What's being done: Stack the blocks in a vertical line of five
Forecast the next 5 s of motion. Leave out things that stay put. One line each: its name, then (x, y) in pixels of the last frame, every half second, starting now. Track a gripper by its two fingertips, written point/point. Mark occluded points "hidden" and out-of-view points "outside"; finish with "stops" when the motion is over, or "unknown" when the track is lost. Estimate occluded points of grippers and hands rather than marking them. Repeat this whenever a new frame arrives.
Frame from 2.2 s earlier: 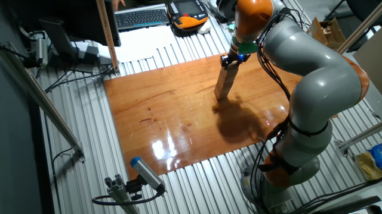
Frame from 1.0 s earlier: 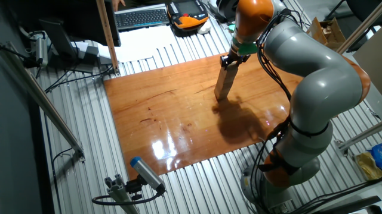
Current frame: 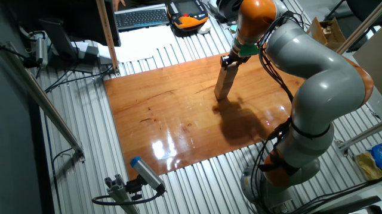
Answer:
gripper: (224, 69)/(235, 67) (225, 69)/(235, 67) (224, 69)/(235, 68) (224, 68)/(237, 66) (223, 67)/(239, 65) (224, 66)/(240, 64) (229, 64)/(246, 62) (234, 64)/(250, 61) (237, 64)/(253, 62) (238, 64)/(254, 62) (241, 65)/(250, 64)

